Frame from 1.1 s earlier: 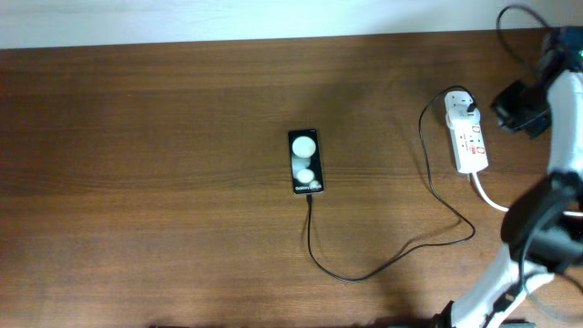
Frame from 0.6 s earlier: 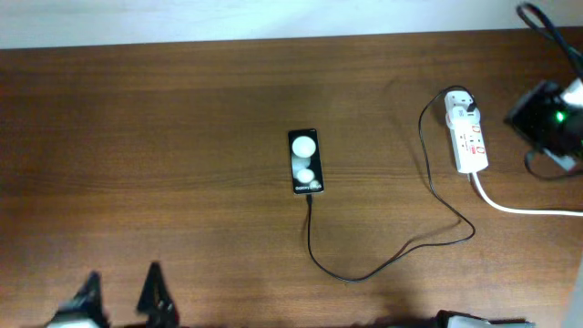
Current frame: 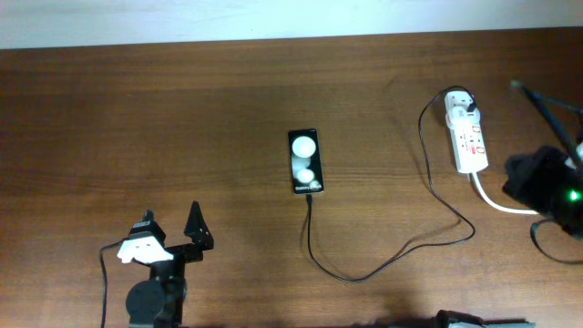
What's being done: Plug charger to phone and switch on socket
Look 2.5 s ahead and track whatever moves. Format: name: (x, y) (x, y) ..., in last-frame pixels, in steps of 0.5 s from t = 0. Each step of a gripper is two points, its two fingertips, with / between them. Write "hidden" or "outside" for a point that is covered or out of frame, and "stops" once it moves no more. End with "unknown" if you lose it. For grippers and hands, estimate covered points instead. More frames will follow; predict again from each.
robot's right gripper: (508, 162)/(508, 162) (477, 161)/(531, 190) (445, 175)/(497, 187) (399, 190)/(446, 180) (404, 198)/(453, 188) (396, 200)/(442, 190)

